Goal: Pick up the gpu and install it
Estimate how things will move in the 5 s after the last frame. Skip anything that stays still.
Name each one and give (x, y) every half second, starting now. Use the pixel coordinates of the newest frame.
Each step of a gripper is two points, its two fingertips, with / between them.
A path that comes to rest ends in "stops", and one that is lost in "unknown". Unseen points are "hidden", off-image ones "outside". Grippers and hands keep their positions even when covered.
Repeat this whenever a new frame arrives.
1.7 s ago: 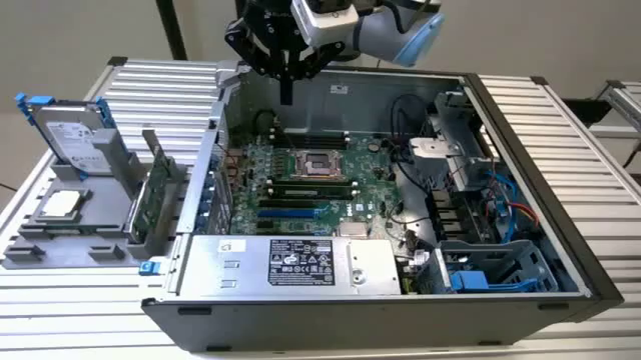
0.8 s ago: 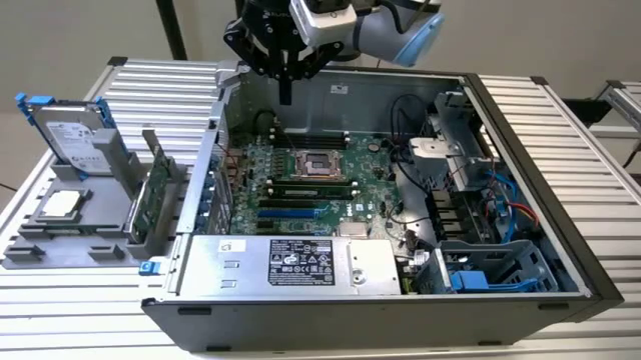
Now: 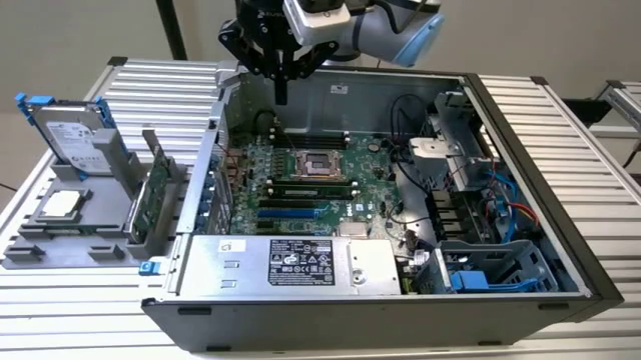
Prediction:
gripper: (284, 102)/(284, 102) (281, 102)/(281, 102) (279, 102)/(279, 102) (275, 102)/(275, 102) (272, 102)/(272, 102) (269, 102)/(269, 102) (266, 102)/(266, 102) (263, 102)/(263, 102) (260, 101)/(260, 101) (256, 101)/(256, 101) (253, 101)/(253, 101)

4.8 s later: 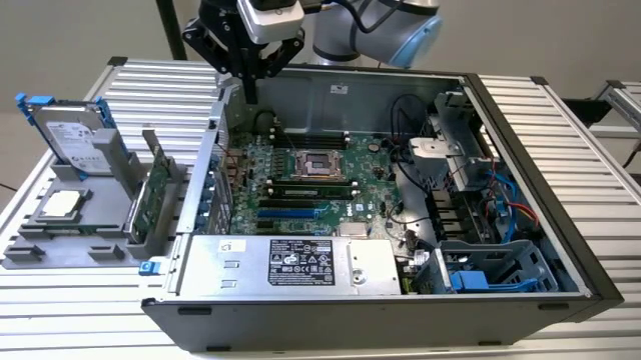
gripper: (255, 101)/(255, 101) (252, 101)/(252, 101) (248, 101)/(248, 101) (245, 101)/(245, 101) (242, 101)/(242, 101) (239, 101)/(239, 101) (236, 101)/(236, 101) (233, 101)/(233, 101) (230, 101)/(230, 101) (227, 101)/(227, 101) (223, 100)/(223, 100)

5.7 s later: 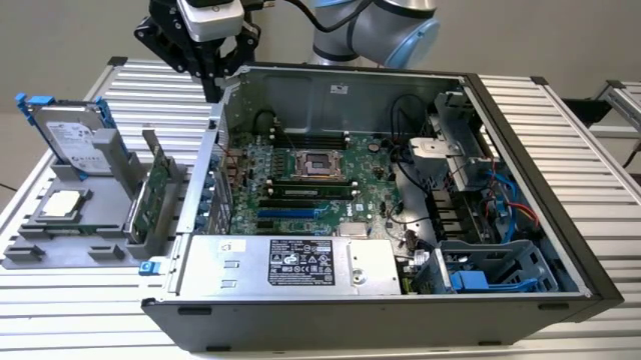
gripper: (217, 100)/(217, 100) (216, 100)/(216, 100) (214, 100)/(214, 100) (211, 100)/(211, 100) (208, 100)/(208, 100) (206, 100)/(206, 100) (203, 100)/(203, 100) (198, 100)/(198, 100) (194, 100)/(194, 100) (189, 99)/(189, 99) (185, 99)/(185, 99)

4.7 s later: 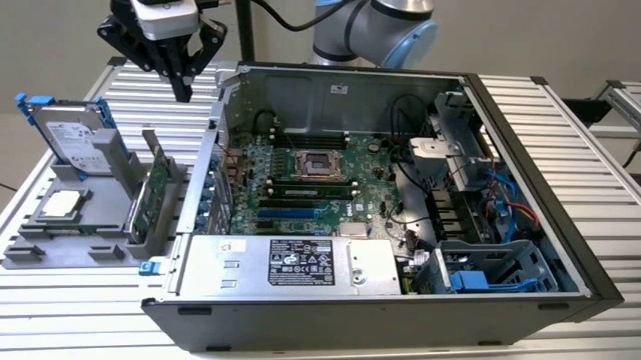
gripper: (188, 99)/(188, 99) (183, 99)/(183, 99) (179, 100)/(179, 100) (175, 100)/(175, 100) (170, 100)/(170, 100) (165, 101)/(165, 101) (160, 102)/(160, 102) (153, 102)/(153, 102) (147, 102)/(147, 102) (142, 102)/(142, 102) (137, 102)/(137, 102)

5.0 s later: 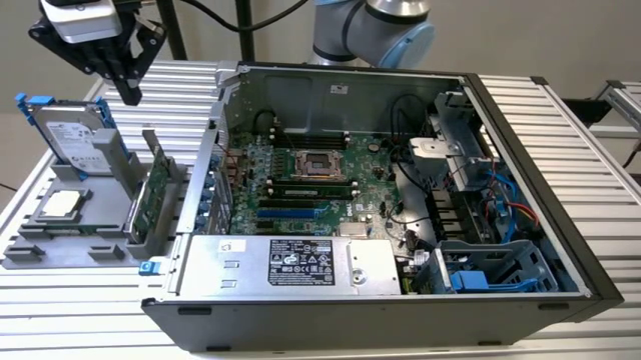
gripper: (137, 102)/(137, 102) (130, 102)/(130, 102) (125, 102)/(125, 102) (120, 102)/(120, 102) (116, 103)/(116, 103) (113, 105)/(113, 105) (111, 108)/(111, 108) (108, 111)/(108, 111) (106, 115)/(106, 115) stops

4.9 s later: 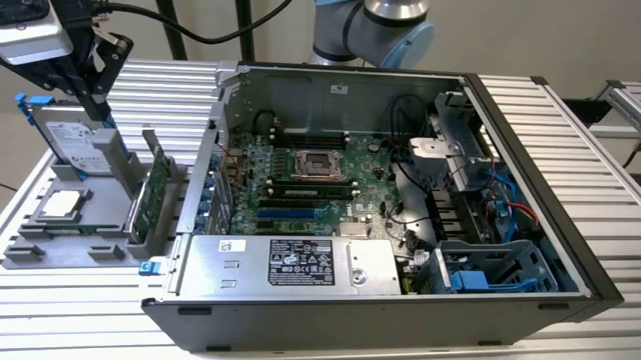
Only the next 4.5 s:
gripper: (104, 117)/(104, 117) (104, 117)/(104, 117) (104, 117)/(104, 117) (138, 109)/(59, 107) (139, 110)/(59, 107) (139, 110)/(60, 108) (140, 112)/(61, 110) (140, 113)/(61, 111) stops

